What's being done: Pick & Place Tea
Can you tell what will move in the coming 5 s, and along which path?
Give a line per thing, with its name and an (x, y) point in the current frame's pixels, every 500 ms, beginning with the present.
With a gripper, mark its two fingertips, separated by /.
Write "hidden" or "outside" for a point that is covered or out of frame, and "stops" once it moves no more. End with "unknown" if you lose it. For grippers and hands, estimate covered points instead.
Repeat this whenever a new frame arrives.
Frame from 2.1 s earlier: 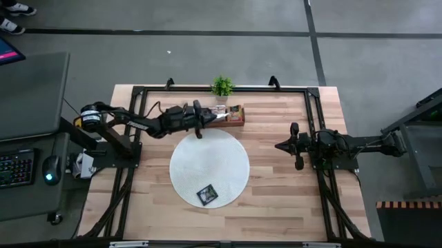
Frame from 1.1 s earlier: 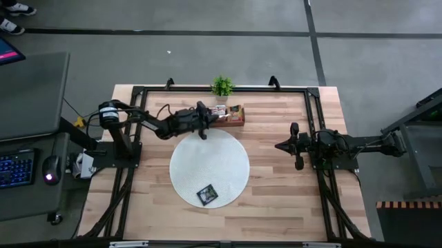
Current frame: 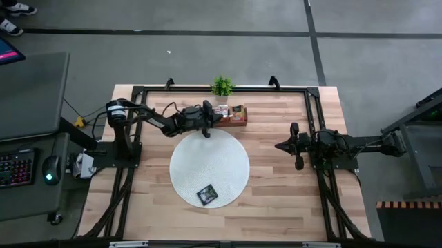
robot's left gripper: (223, 116)/(223, 116) (224, 116)/(224, 114) (224, 115)/(224, 108) (226, 113)/(226, 108) (223, 114)/(223, 114) (213, 123)/(213, 123) (215, 122)/(215, 122) (211, 121)/(211, 121) stops

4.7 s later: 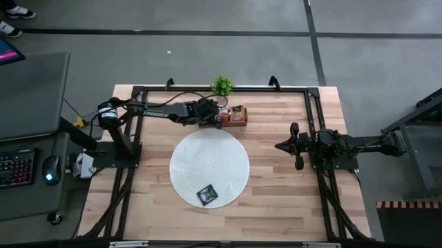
robot's left gripper: (213, 117)/(213, 117) (213, 119)/(213, 119) (215, 118)/(215, 118) (218, 119)/(218, 119) (211, 119)/(211, 119) (195, 147)/(195, 147) (199, 180)/(199, 180) (200, 197)/(200, 197) (214, 197)/(217, 201) (208, 193)/(214, 201) (210, 187)/(216, 196)

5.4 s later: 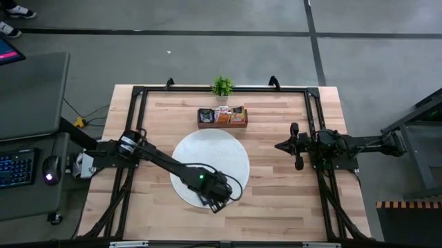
robot's left gripper: (210, 189)/(215, 198) (210, 188)/(215, 198) (210, 191)/(215, 202) (208, 188)/(215, 202) (208, 188)/(215, 200) (212, 191)/(216, 197) (213, 193)/(213, 193) (211, 181)/(211, 181) (208, 141)/(208, 141) (206, 111)/(206, 111) (212, 111)/(212, 111)

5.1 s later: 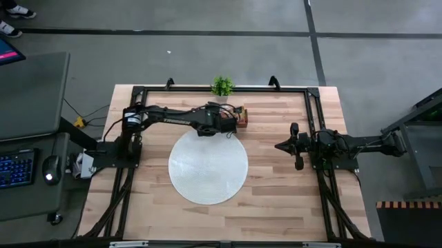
robot's left gripper: (212, 112)/(212, 112) (206, 114)/(206, 114) (206, 110)/(206, 110) (207, 110)/(207, 110) (206, 110)/(207, 111) (204, 109)/(208, 110) (204, 109)/(208, 110) (204, 108)/(208, 109) (206, 107)/(210, 108) (206, 105)/(209, 106) (212, 118)/(212, 119)

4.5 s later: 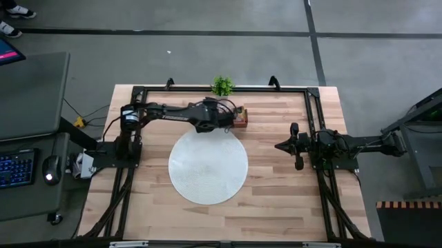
robot's left gripper: (206, 105)/(209, 106) (212, 118)/(212, 119) (209, 121)/(209, 121) (208, 120)/(208, 120) (210, 121)/(210, 122) (209, 117)/(209, 117) (208, 112)/(208, 112) (222, 129)/(222, 129) (225, 149)/(225, 149) (197, 149)/(197, 149) (179, 145)/(179, 145)

